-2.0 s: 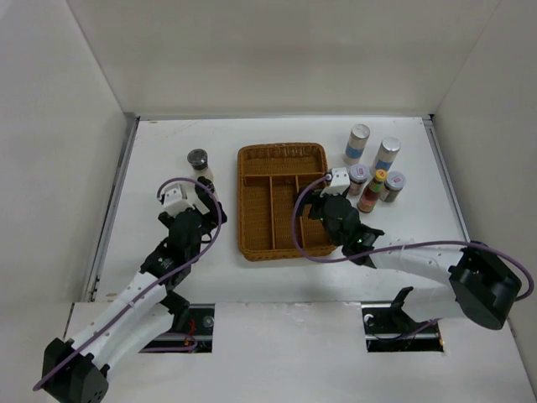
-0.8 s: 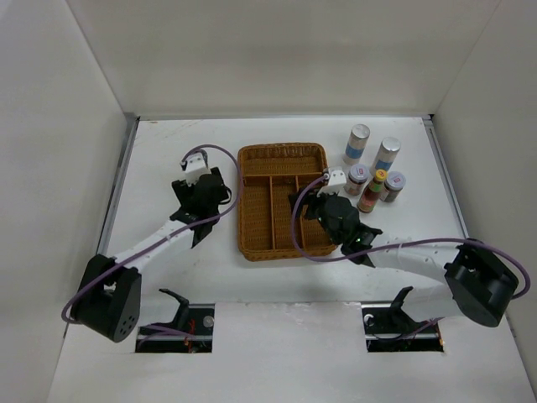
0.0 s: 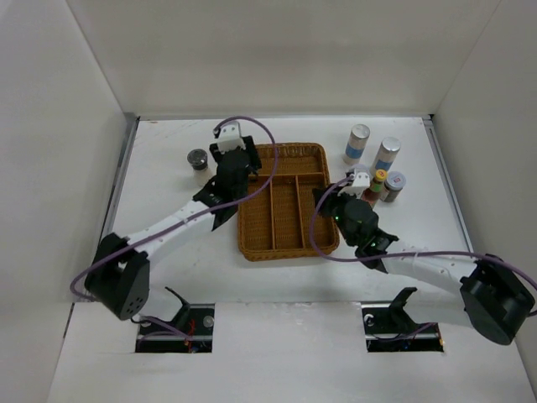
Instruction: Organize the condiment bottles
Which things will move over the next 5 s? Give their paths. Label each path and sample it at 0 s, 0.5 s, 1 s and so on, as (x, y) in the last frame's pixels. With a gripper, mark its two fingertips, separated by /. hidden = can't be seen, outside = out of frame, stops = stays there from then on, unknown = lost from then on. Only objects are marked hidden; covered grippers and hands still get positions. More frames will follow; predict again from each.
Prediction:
grinder with dark round lid: (200, 166) (200, 166) (200, 166) hidden hidden hidden (254, 152) (255, 155) stops
robot's left gripper: (233, 150)/(250, 147) (273, 153)/(289, 152) (260, 146)/(289, 144) (182, 154)/(207, 142) (185, 162)/(206, 153) (195, 154)/(213, 148) (241, 136)/(260, 133) (246, 152)/(265, 150) (227, 159)/(258, 152) (223, 195)/(250, 189) (229, 199)/(255, 195)
robot's right gripper: (314, 188)/(320, 188) (338, 181)/(348, 183) (334, 181)/(349, 185) (326, 186)/(345, 191) (316, 187)/(337, 191) (314, 188)/(336, 191) (315, 187)/(336, 190) (315, 187)/(336, 190) (331, 168)/(335, 169) (371, 150)/(400, 160) (368, 164)/(393, 172)

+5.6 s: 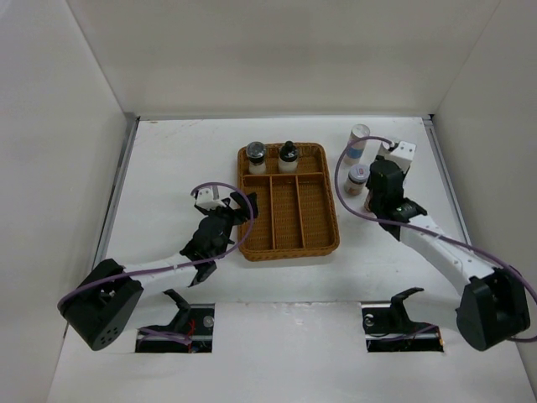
red sauce bottle with yellow cap: (372, 191) (343, 150) (317, 144) (309, 152) (308, 153) (308, 153) (308, 153) (308, 153) hidden (308, 153) (308, 153)
tall shaker with blue label: (356, 144) hidden (356, 144) (356, 144) (356, 144) (356, 144) (356, 143) (368, 113) (281, 166) (264, 188) (262, 188)
robot's left gripper: (229, 197)/(254, 192) (226, 196)/(250, 191) (226, 197)/(251, 192) (227, 198)/(251, 192) (228, 199)/(253, 194) (228, 199)/(253, 194) (228, 199)/(252, 193) (213, 199)/(236, 190) (191, 202)/(212, 187) stops
robot's right gripper: (379, 171)/(390, 175) (348, 125)/(360, 128) (318, 122)/(330, 122) (308, 135)/(319, 136) (308, 122)/(334, 124) (350, 124)/(376, 130) (352, 129)/(369, 133) (372, 97)/(393, 103) (266, 155)/(284, 150) (248, 171)/(265, 165) (246, 174)/(271, 165)

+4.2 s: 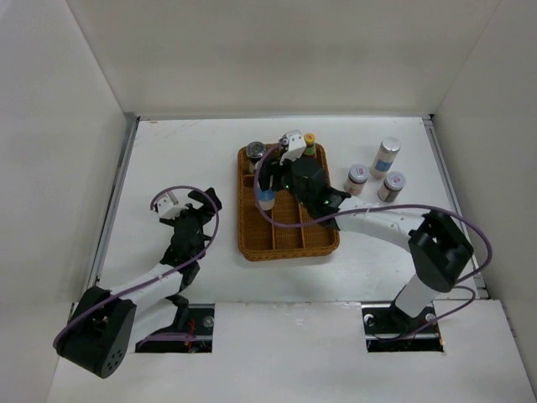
tall shaker with blue label: (385, 157) hidden hidden (378, 153) (361, 142) (344, 131) (268, 197) (257, 216) stops
robot's left gripper: (189, 203)/(210, 188) (193, 204)/(214, 189) (195, 204)/(216, 190) (198, 205)/(219, 191) stops
robot's right gripper: (255, 170)/(272, 164) (249, 172)/(266, 166) (266, 152)/(293, 145) (382, 132)/(408, 143) (382, 142)/(399, 148) (351, 117)/(372, 120) (256, 194)/(273, 184) (246, 209)/(264, 200) (278, 165)/(305, 158) (350, 164)/(377, 169) (346, 171)/(367, 176)

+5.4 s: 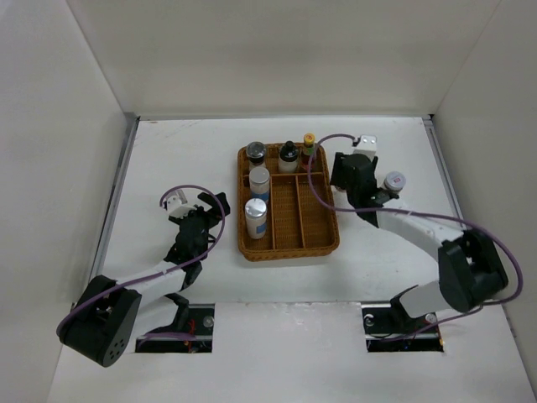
short jar with orange label: (345, 178) hidden (311, 192) stops
short dark jar with white lid: (391, 186) (391, 186) (391, 186) hidden hidden hidden hidden hidden (321, 223) stops
robot's right gripper: (337, 169)/(357, 172) (305, 180)/(324, 178) (303, 168)/(330, 167) (390, 165)/(415, 178) (386, 178)/(404, 187) (345, 174)/(367, 178) (306, 215)/(326, 211) (308, 220)/(330, 216) (328, 181)/(356, 184) (367, 180)/(384, 198) unknown

